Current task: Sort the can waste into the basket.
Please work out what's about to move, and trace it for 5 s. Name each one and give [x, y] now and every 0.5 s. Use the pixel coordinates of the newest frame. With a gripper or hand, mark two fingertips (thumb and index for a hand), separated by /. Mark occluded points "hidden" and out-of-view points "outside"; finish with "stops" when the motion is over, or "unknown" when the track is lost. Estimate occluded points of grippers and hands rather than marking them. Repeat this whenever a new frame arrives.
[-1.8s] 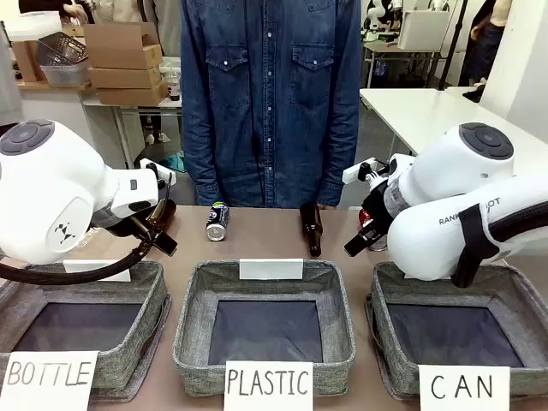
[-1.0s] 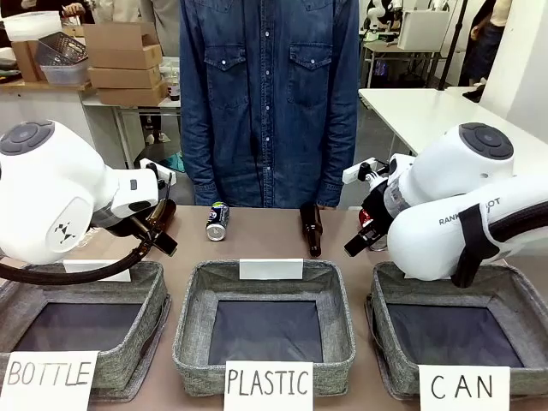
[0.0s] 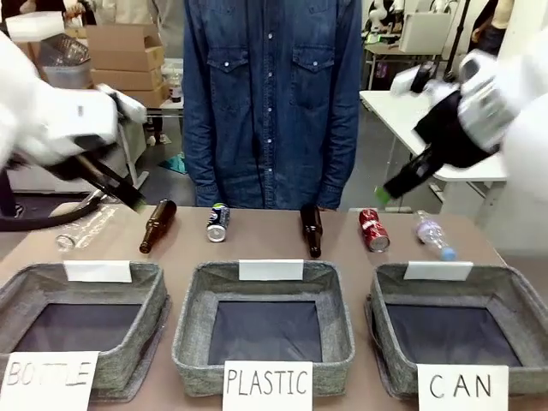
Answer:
small plastic bottle with blue cap: [433, 234] [433, 234] [433, 234] [433, 234] [433, 234] [434, 234] [438, 228] [342, 140] [265, 79] [262, 198] [262, 315]
hand on the right: [318, 223]/[324, 235] [317, 222]/[323, 234] [317, 221]/[323, 233] [317, 221]/[323, 233] [329, 223]/[338, 233] [384, 231]/[407, 235] [422, 228]/[452, 227] [346, 133]/[340, 150] [283, 68]/[253, 99] [263, 183]/[274, 213] [258, 289]/[262, 320]
robot's left gripper: [135, 206]/[103, 183] [130, 195]/[94, 175] [84, 179]/[85, 192] outside/[9, 165] outside outside/[20, 158] [167, 167]/[148, 197] [185, 171]/[163, 198] [203, 177]/[180, 203] [85, 124]/[76, 167] [55, 128]/[53, 172]
robot's right gripper: [410, 170]/[381, 191] [428, 157]/[397, 178] [424, 177]/[413, 161] [474, 149]/[491, 89] [477, 151]/[490, 90] stops

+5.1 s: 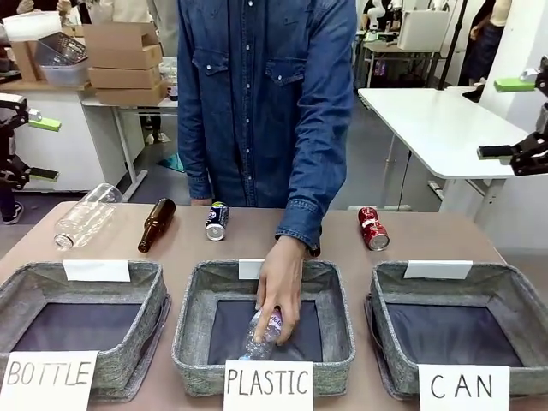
dark Pepsi can: [218, 221] [218, 221] [218, 221] [218, 221] [218, 221] [218, 221] [218, 221] [210, 212] [155, 177] [27, 161] [21, 179]
brown glass bottle: [312, 228] [312, 228] [312, 228] [312, 228] [312, 228] [312, 228] [312, 228] [304, 198] [272, 82] [255, 60] [259, 56]
hand on the left: [210, 221]/[202, 233] outside outside outside outside outside outside outside outside [233, 99]/[241, 116] [247, 58]/[257, 80]
hand on the right: [259, 308]/[257, 340] [280, 267]/[283, 290] [302, 226]/[308, 240] [302, 216]/[308, 228] [300, 216]/[306, 228] [299, 220]/[311, 230] [298, 224]/[319, 232] [295, 197]/[312, 207] [282, 82]/[261, 101] [264, 61]/[241, 77] [271, 59]/[253, 82]
robot's left gripper: [61, 129]/[58, 173] [128, 142]/[114, 178] [205, 181]/[176, 196] [222, 215]/[191, 220] [239, 214]/[208, 219] [230, 220]/[208, 223] [226, 220]/[214, 222] [224, 217]/[211, 220] [172, 177]/[157, 184] outside [13, 192]/[8, 200]

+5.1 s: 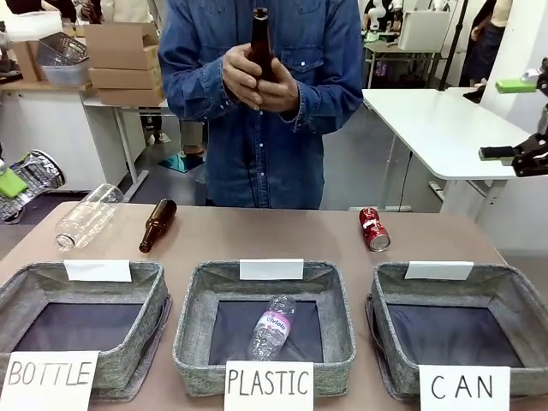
dark Pepsi can: [26, 185] hidden hidden hidden hidden hidden [223, 250] [317, 280] [430, 325] [438, 333] [440, 329]
brown glass bottle: [261, 57] [214, 53] [136, 203] [74, 324] stops
brown glass bottle: [158, 224] [158, 224] [158, 224] [158, 224] [158, 224] [158, 224] [158, 224] [158, 224] [158, 224] [178, 184] [228, 82]
hand on the left: [251, 47]/[261, 71] [226, 39]/[209, 57] [148, 199]/[114, 211] [90, 305]/[46, 310] [113, 214]/[81, 218] outside outside outside outside [189, 183]/[168, 190] [223, 72]/[232, 90]
hand on the right: [274, 60]/[257, 84] [312, 209]/[318, 222] [317, 207]/[321, 219] [320, 208]/[324, 218] [316, 213]/[322, 225] [310, 215]/[316, 227] [304, 217]/[310, 229] [301, 217]/[307, 229] outside outside outside
robot's left gripper: [15, 193]/[11, 200] outside outside outside outside outside [146, 239]/[144, 242] [350, 292]/[342, 283] [449, 362]/[444, 341] [455, 340]/[450, 322] [462, 331]/[449, 301]
robot's right gripper: [479, 152]/[493, 91] [479, 152]/[493, 91] [479, 152]/[493, 91] [479, 152]/[493, 91] [479, 152]/[493, 91] [499, 138]/[518, 75] outside outside outside stops

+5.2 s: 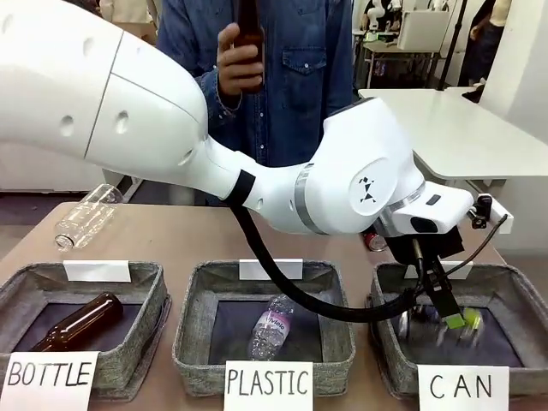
dark Pepsi can: [441, 327] [444, 340] [446, 351] stops
brown glass bottle: [248, 42] [240, 45] [202, 57] [111, 215] [102, 316] [113, 325] stops
large clear plastic bottle: [88, 217] [88, 217] [88, 217] [88, 217] [88, 217] [88, 217] [88, 217] [88, 217] [88, 217] [88, 217] [113, 212]
hand on the left: [236, 27]/[258, 51] [232, 39]/[256, 55] [208, 59]/[223, 70] [137, 210]/[102, 225] [125, 292]/[83, 309] [170, 247]/[150, 261] [216, 198]/[212, 208] [201, 219]/[194, 230] [204, 220]/[198, 231] [171, 208]/[147, 213] [139, 198]/[91, 196]
robot's left gripper: [462, 330]/[448, 298] [458, 328]/[441, 291] [370, 304]/[352, 270] [377, 311]/[358, 276] [378, 308]/[359, 273] [378, 308]/[359, 273] [360, 278]/[341, 251] [215, 138]/[189, 142] [49, 95]/[32, 137] [40, 86]/[29, 134] [41, 87]/[28, 134]
robot's right gripper: outside outside outside outside outside outside outside outside [406, 153]/[407, 100] [398, 151]/[396, 97] [398, 151]/[397, 97]

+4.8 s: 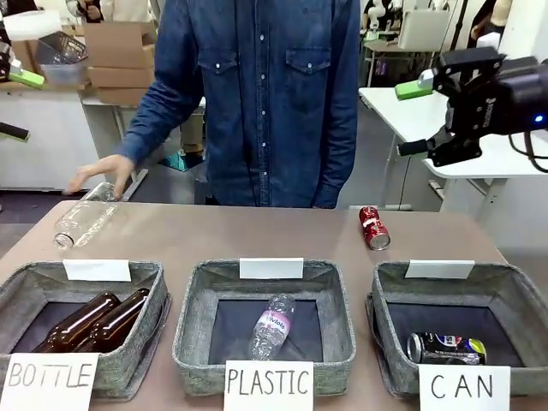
red soda can: [373, 229] [373, 229] [373, 229] [373, 229] [373, 229] [373, 229] [374, 229] [376, 229] [377, 229] [387, 219] [408, 193]
large clear plastic bottle: [88, 217] [149, 205] [235, 124] [241, 49] [234, 225] [253, 310] [252, 314] stops
hand on the left: [117, 198]/[68, 192] [172, 199]/[125, 201] [215, 112]/[249, 154] [236, 40]/[264, 78] [250, 199]/[209, 239] [259, 282]/[228, 309] [258, 277]/[230, 301] outside outside outside outside
hand on the right: [313, 222]/[319, 234] [313, 222]/[319, 234] [313, 221]/[319, 233] [313, 222]/[319, 234] [315, 218]/[321, 230] [319, 211]/[324, 223] [318, 211]/[323, 223] [312, 215]/[317, 227] [306, 218]/[312, 230] [302, 220]/[308, 232] outside
robot's right gripper: [398, 150]/[397, 96] [402, 153]/[392, 110] [435, 164]/[399, 155] [433, 164]/[399, 156] [409, 193]/[378, 188] [393, 215]/[363, 213] [386, 220]/[356, 218] [377, 223]/[363, 222] [377, 225]/[363, 224] [377, 225]/[364, 224] [395, 187]/[382, 186]

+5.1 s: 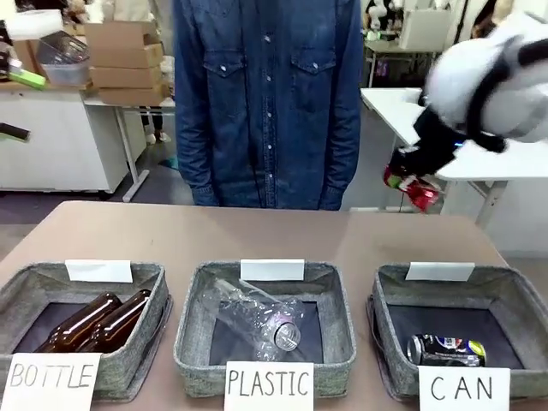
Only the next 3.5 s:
red soda can: [412, 187] [503, 255] [502, 275] [436, 321] [432, 320] stops
robot's right gripper: [408, 183]/[395, 183] [477, 248]/[477, 258] [490, 264]/[497, 278] [489, 253]/[501, 278] [489, 244]/[505, 274] [470, 233]/[486, 249] [450, 170]/[480, 133] [434, 153]/[457, 104]

